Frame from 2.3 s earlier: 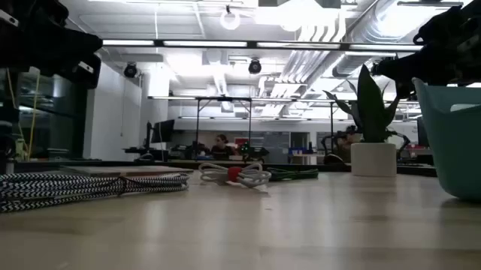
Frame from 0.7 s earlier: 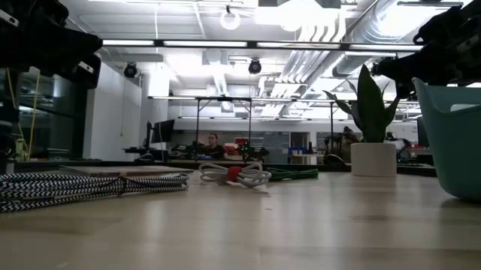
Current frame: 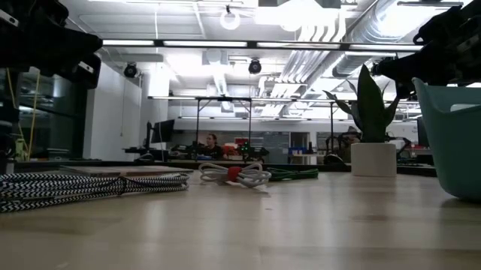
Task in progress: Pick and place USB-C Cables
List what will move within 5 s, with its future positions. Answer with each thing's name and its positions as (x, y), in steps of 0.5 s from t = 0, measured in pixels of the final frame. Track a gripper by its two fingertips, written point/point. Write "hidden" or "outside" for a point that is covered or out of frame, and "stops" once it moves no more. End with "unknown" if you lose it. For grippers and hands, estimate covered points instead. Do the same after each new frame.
robot's right gripper: (377, 70)/(377, 70) (377, 70)/(377, 70) (377, 70)/(377, 70) (377, 70)/(377, 70) (377, 70)/(377, 70) (377, 69)/(377, 69) (377, 70)/(377, 70) (377, 70)/(377, 70) (377, 69)/(377, 69) (377, 37)/(377, 37) outside

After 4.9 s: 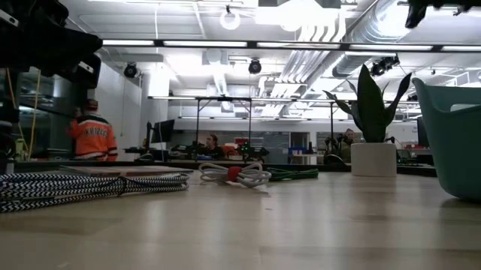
robot's left gripper: (103, 33)/(102, 32) (103, 33)/(102, 32) (103, 33)/(102, 32) (103, 33)/(102, 32) (111, 17)/(111, 17) outside outside outside outside (159, 4)/outside (159, 11)/outside
robot's right gripper: outside outside outside outside outside outside outside outside outside (305, 1)/(305, 21) (290, 45)/(292, 58)

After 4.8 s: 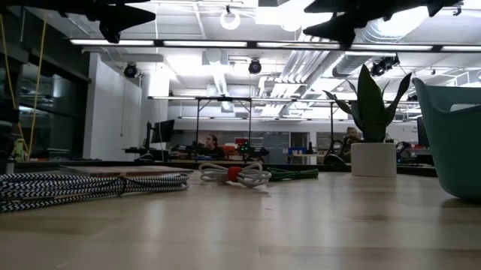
green coiled cable: (289, 175) (289, 175) (290, 175) (296, 174) (301, 173) (302, 171) (303, 158) (300, 128) (301, 84) (303, 36) (335, 14)
robot's right gripper: (302, 15)/(302, 33) (292, 104)/(292, 107) (297, 171)/(286, 165) (301, 186)/(292, 181) (297, 185)/(297, 184) (300, 184)/(300, 184) (298, 162)/(298, 162) (299, 138)/(299, 138) (292, 28)/(292, 28) (298, 20)/(298, 20) (296, 15)/(296, 15)

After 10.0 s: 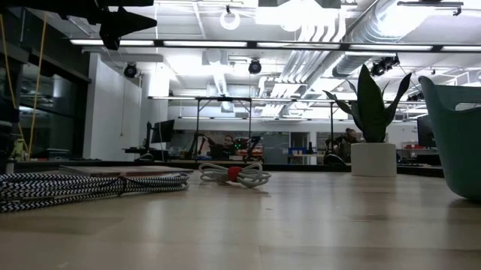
black and white braided cable: (90, 189) (90, 189) (90, 189) (90, 189) (90, 189) (90, 189) (90, 189) (90, 189) (98, 164) (106, 139) (146, 48)
robot's left gripper: (160, 16)/outside (160, 19)/(157, 2) (160, 19)/(157, 2) (160, 17)/(157, 1) (167, 38)/(165, 18) (168, 73)/(169, 57) (150, 155)/(153, 154) (141, 175)/(142, 177) (136, 178)/(136, 178) (142, 147)/(142, 147) (174, 18)/(174, 18)
robot's right gripper: outside outside (338, 2)/(333, 20) (334, 5)/(329, 23) stops

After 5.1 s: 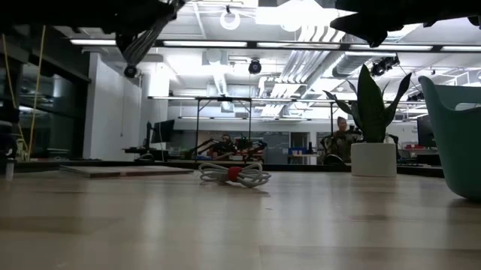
black and white braided cable: (156, 27) (161, 19) (174, 14) (200, 10) (225, 12) (226, 10) (226, 11) (233, 23) (269, 28) (285, 27) (300, 28)
robot's left gripper: (178, 4)/(178, 4) outside outside outside outside outside outside outside outside outside outside
robot's right gripper: (334, 6)/(329, 23) (334, 14)/(330, 33) (311, 24)/(309, 43) (284, 27)/(282, 48) (240, 12)/(239, 36) outside/(222, 17) outside/(218, 11) (221, 21)/(221, 22) (258, 31)/(258, 31) (274, 29)/(274, 29) (304, 26)/(304, 26)

